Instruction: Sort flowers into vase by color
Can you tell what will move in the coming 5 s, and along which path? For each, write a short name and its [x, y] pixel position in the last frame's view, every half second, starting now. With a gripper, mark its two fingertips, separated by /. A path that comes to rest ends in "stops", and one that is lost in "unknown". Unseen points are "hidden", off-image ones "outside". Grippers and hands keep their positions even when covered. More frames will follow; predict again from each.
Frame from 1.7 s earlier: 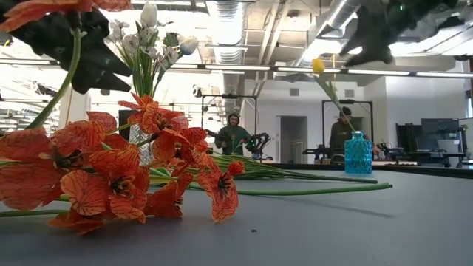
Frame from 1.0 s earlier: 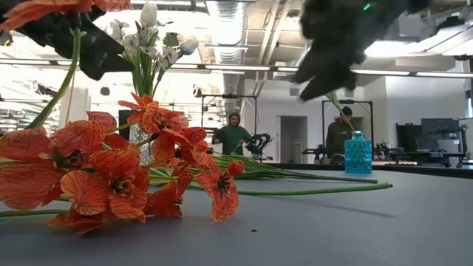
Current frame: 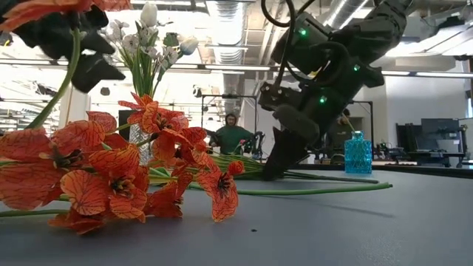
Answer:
bunch of small red flowers: [251, 168] [288, 116] [325, 64] [346, 37] [344, 48] [341, 59] [340, 66] [342, 75] [344, 100] stops
robot's left gripper: [125, 75]/[116, 51] [125, 91]/[119, 72] [126, 96]/[122, 81] [130, 96]/[126, 82] stops
robot's right gripper: [267, 185]/[271, 185] [270, 133]/[270, 134] [322, 41]/[322, 43] [349, 55]/[350, 56] [353, 73]/[354, 74] [342, 80]/[343, 80] [341, 81]/[342, 81] [345, 88]/[346, 88] [340, 89]/[350, 92] [333, 96]/[344, 98] [345, 80]/[354, 81]

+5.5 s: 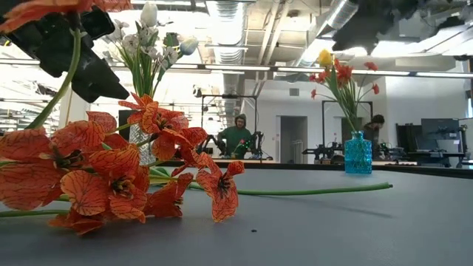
yellow tulip: [248, 186] [248, 186] [248, 186] [248, 186] [248, 186] [270, 153] [286, 39] [288, 4] [263, 8] [256, 12] [248, 15]
robot's left gripper: [128, 95]/[120, 83] [111, 93]/[93, 80] [89, 94]/[60, 79] [85, 93]/[54, 78] [84, 98]/[55, 83] [89, 97]/[62, 82] [122, 62]/[103, 41] [201, 13]/outside outside outside outside
robot's right gripper: [334, 41]/[333, 51] [275, 35]/[275, 53] [284, 124]/[295, 143] [314, 161]/[321, 167] [345, 221]/[348, 218] [365, 151]/[365, 151] [373, 46]/[373, 47] [304, 28]/[304, 28] [273, 30]/[272, 30] [264, 38]/[263, 39] [261, 44]/[261, 44]

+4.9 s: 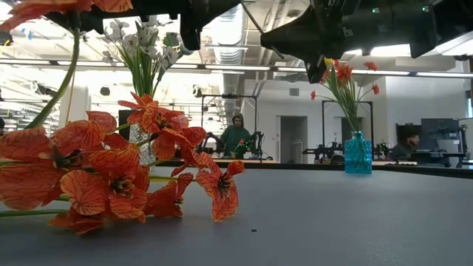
yellow tulip: [250, 15] [249, 14] [251, 13] [256, 17] [259, 18] [259, 18] [262, 18] [259, 18] [285, 15] [314, 22] [343, 30]
robot's left gripper: outside outside outside outside outside outside outside outside [246, 8]/outside [201, 32]/[202, 17] [171, 38]/[174, 25]
robot's right gripper: [261, 44]/[261, 44] [259, 42]/[259, 42] [258, 37]/[258, 40] [262, 20]/[262, 36] outside/[254, 14] outside/[251, 21] outside/[250, 18] [248, 10]/[248, 11] [271, 5]/[271, 6] [328, 45]/[329, 45] [348, 64]/[348, 64]

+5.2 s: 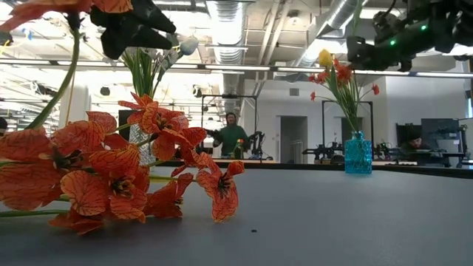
yellow tulip: [355, 33] [381, 50] [375, 64] [370, 72] [366, 80] [361, 87] [356, 93] [355, 96] [352, 97] stops
robot's left gripper: [172, 44]/[175, 30] [173, 43]/[176, 28] [173, 43]/[177, 29] [173, 43]/[177, 27] [173, 43]/[177, 27] [173, 43]/[177, 27] [173, 42]/[176, 28] [172, 42]/[173, 27] [149, 61]/[144, 45] [54, 58]/[16, 25] outside
robot's right gripper: [350, 68]/[351, 68] [368, 79]/[369, 79] [363, 93]/[364, 93] [359, 99]/[360, 99] [355, 109]/[355, 109] [350, 110]/[356, 112] [346, 105]/[355, 106] [343, 106]/[356, 108] [360, 105]/[371, 108] [371, 70]/[374, 89] [382, 51]/[380, 73]

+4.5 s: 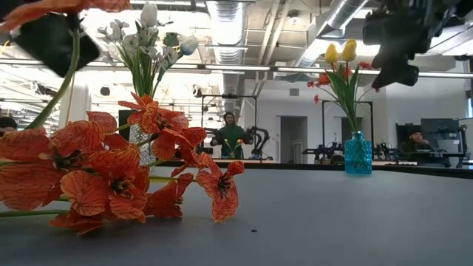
bunch of orange veined flowers: [111, 159] [111, 159] [108, 161] [137, 110] [167, 59] [197, 7] [204, 9] [206, 10] hidden hidden [386, 28]
robot's left gripper: [54, 58]/[16, 25] outside outside [11, 84]/[10, 84] outside outside outside outside outside outside [223, 24]/[226, 2]
robot's right gripper: [371, 70]/[374, 89] [382, 51]/[380, 73] [367, 41]/[367, 67] outside/[397, 20] outside/[316, 13] outside outside outside outside outside outside

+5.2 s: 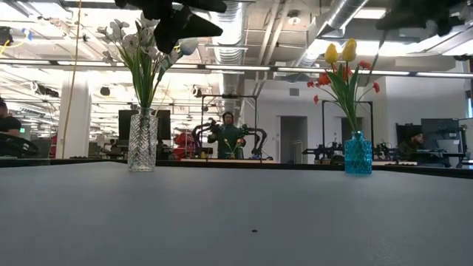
bunch of orange veined flowers: [386, 28] [392, 43] [376, 52] [368, 58] [369, 58] [365, 68] [362, 79] [361, 89] [358, 98] [351, 101] [350, 101]
robot's left gripper: [221, 30]/[225, 9] [221, 36]/[226, 17] [218, 47]/[222, 26] [213, 53]/[218, 33] [212, 58]/[217, 39] stops
robot's right gripper: [376, 24]/[377, 25] [384, 63]/[385, 64] [366, 76]/[367, 76] [358, 85]/[359, 85] [360, 82]/[361, 82] [359, 88]/[360, 88] [358, 96]/[360, 96] [362, 104]/[366, 104] [355, 111]/[368, 111] [358, 106]/[373, 106] [364, 97]/[377, 100]

